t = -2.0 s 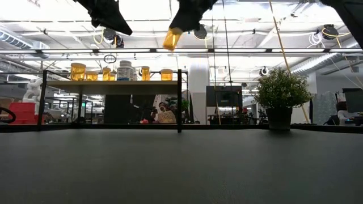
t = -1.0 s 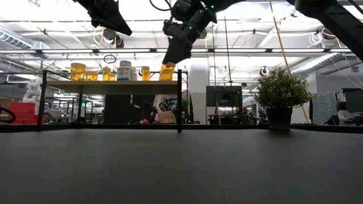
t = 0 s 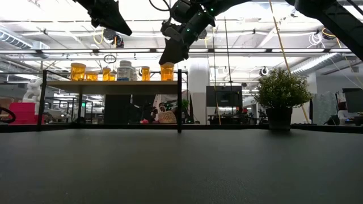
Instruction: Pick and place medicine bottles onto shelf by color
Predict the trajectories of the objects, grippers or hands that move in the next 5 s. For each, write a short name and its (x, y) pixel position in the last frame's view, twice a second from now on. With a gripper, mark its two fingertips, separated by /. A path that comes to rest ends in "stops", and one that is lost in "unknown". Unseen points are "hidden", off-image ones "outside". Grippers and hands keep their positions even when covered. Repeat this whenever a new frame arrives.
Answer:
left gripper: (129, 35)/(132, 32) (127, 32)/(130, 29) (126, 27)/(129, 23) (121, 37)/(124, 33) (115, 55)/(118, 51) (113, 59)/(116, 55) (107, 67)/(109, 64) (97, 65)/(99, 61) (94, 61)/(96, 58) (90, 57)/(93, 54) (86, 53)/(89, 50)
right gripper: (159, 64)/(172, 66) (170, 39)/(175, 45) (195, 14)/(199, 17) (233, 20)/(230, 29) (265, 40)/(256, 49) (279, 46)/(270, 51) (279, 48)/(272, 51) (278, 50)/(275, 53) (281, 51)/(279, 54) (285, 48)/(283, 51) (289, 43)/(287, 47)

